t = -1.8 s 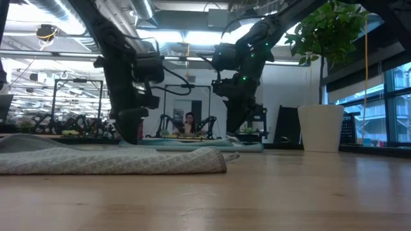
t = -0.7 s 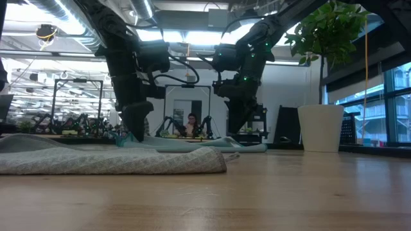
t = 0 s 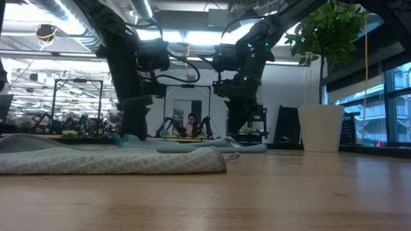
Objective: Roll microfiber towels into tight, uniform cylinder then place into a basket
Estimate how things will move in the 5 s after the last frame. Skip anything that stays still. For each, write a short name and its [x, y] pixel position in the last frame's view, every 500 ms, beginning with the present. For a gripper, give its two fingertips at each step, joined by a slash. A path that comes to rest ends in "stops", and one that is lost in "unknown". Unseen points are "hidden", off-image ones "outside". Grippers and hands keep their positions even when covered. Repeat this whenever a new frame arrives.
light blue microfiber towel: [191, 144] [191, 144] [191, 144] [191, 145] [191, 145] [191, 145] [191, 145] [196, 144] [202, 144] [206, 144] [205, 144]
robot's left gripper: [143, 138]/[144, 139] [145, 138]/[145, 137] [152, 143]/[153, 143] [151, 141]/[153, 142] [151, 135]/[152, 136] [149, 131]/[150, 132] [129, 146]/[130, 147] [124, 151]/[125, 152] [138, 150]/[139, 151] [153, 142]/[154, 142] [135, 146]/[136, 147]
robot's right gripper: [229, 131]/[233, 132] [229, 131]/[233, 132] [227, 130]/[231, 131] [227, 130]/[231, 131] [227, 130]/[230, 131] [224, 129]/[228, 130] [220, 128]/[224, 130] [221, 129]/[226, 130] [218, 128]/[222, 129] [215, 127]/[220, 129] [211, 154]/[215, 153]

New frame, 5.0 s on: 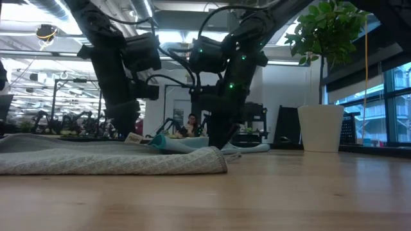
light blue microfiber towel: [205, 144] [200, 144] [191, 146] [189, 147] [189, 147] [189, 147] [189, 147] [189, 147] [189, 146] [191, 145] [194, 140]
robot's left gripper: [135, 146]/[136, 147] [134, 151]/[134, 152] [139, 151]/[139, 152] [143, 141]/[143, 141] [126, 113]/[126, 113] [109, 99]/[109, 98] [99, 102]/[97, 101] [100, 102]/[99, 102] stops
robot's right gripper: [211, 154]/[215, 153] [219, 156]/[223, 155] [222, 156]/[226, 154] [225, 133]/[228, 132] [224, 125]/[222, 124] [225, 124]/[221, 122] [223, 133]/[217, 131] [218, 151]/[211, 147] [215, 163]/[211, 158] [211, 141]/[210, 141] [211, 116]/[211, 116]

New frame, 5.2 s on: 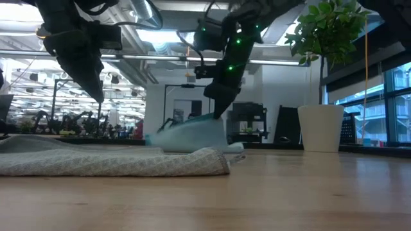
light blue microfiber towel: [195, 137] [204, 137] [212, 137] [211, 142] [209, 145] [207, 145] [199, 146] [193, 146] [189, 147] [185, 147] [185, 147]
robot's left gripper: [102, 102]/[101, 101] [102, 101]/[101, 101] [103, 101]/[102, 100] [103, 101]/[102, 100] [103, 101]/[102, 100] [103, 101]/[102, 100] [103, 101]/[102, 100] [103, 101]/[103, 100] [125, 95]/[124, 95] [138, 104]/[136, 105] [151, 126]/[149, 128]
robot's right gripper: [216, 117]/[216, 117] [222, 116]/[222, 115] [228, 115]/[228, 115] [230, 117]/[233, 114] [224, 136]/[230, 136] [227, 145]/[233, 145] [223, 154]/[230, 155] [210, 145]/[215, 145] [221, 120]/[223, 117] [235, 109]/[237, 105] [232, 109]/[234, 105]

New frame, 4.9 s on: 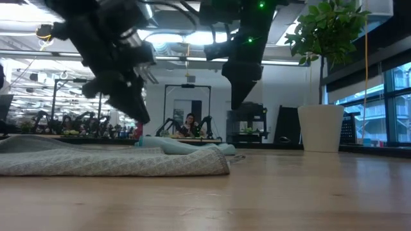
light blue microfiber towel: [185, 147] [185, 147] [185, 147] [185, 147] [185, 147] [185, 147] [185, 147] [185, 147] [185, 145] [186, 141] [188, 139]
robot's left gripper: [148, 121]/[147, 123] [149, 138]/[147, 140] [150, 114]/[148, 116] [149, 115]/[147, 118] [148, 136]/[145, 140] [148, 144]/[146, 148] [147, 153]/[145, 156] [145, 156]/[145, 156] [139, 148]/[139, 148] [139, 134]/[139, 134] [149, 128]/[149, 128]
robot's right gripper: [234, 109]/[235, 105] [232, 109]/[234, 105] [231, 109]/[233, 105] [224, 110]/[227, 107] [211, 130]/[211, 125] [219, 149]/[218, 142] [222, 156]/[220, 149] [225, 157]/[224, 155] [227, 151]/[227, 151] [222, 130]/[221, 130] [223, 129]/[223, 129]

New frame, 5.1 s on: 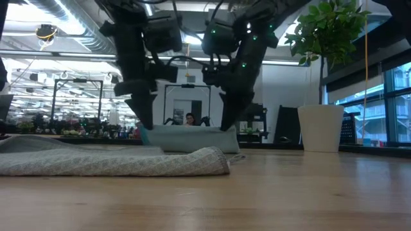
light blue microfiber towel: [188, 139] [191, 139] [189, 140] [188, 141] [188, 143] [185, 143] [184, 143] [182, 143] [174, 142] [168, 142] [166, 143]
robot's left gripper: [150, 128]/[150, 128] [153, 129]/[153, 129] [138, 131]/[138, 131] [145, 138]/[145, 138] [129, 141]/[129, 141] [134, 141]/[134, 141] [133, 140]/[133, 140] [125, 138]/[125, 138] [121, 136]/[121, 136] stops
robot's right gripper: [224, 130]/[224, 130] [225, 131]/[225, 131] [231, 133]/[231, 133] [229, 133]/[230, 133] [233, 131]/[233, 131] [224, 132]/[224, 132] [219, 138]/[219, 138] [226, 133]/[226, 134] [210, 130]/[210, 130] [204, 134]/[204, 134] [203, 134]/[203, 134]

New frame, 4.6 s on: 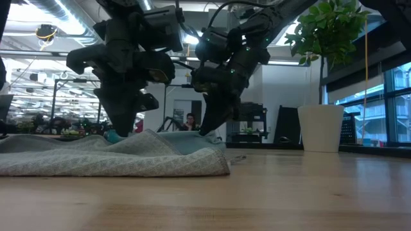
light blue microfiber towel: [167, 142] [165, 144] [164, 145] [166, 145] [169, 143] [172, 144] [175, 145] [177, 146] stops
robot's left gripper: [119, 137]/[119, 137] [120, 137]/[120, 137] [119, 138]/[119, 138] [125, 139]/[125, 139] [137, 132]/[137, 132] [131, 141]/[131, 141] [136, 144]/[136, 144] stops
robot's right gripper: [204, 134]/[204, 134] [203, 134]/[203, 134] [199, 149]/[199, 149] [203, 151]/[203, 151] [209, 153]/[209, 153] [210, 154]/[210, 154] [208, 153]/[209, 154] [203, 141]/[208, 144] [216, 126]/[219, 126] [235, 98]/[238, 97] [226, 113]/[227, 113]

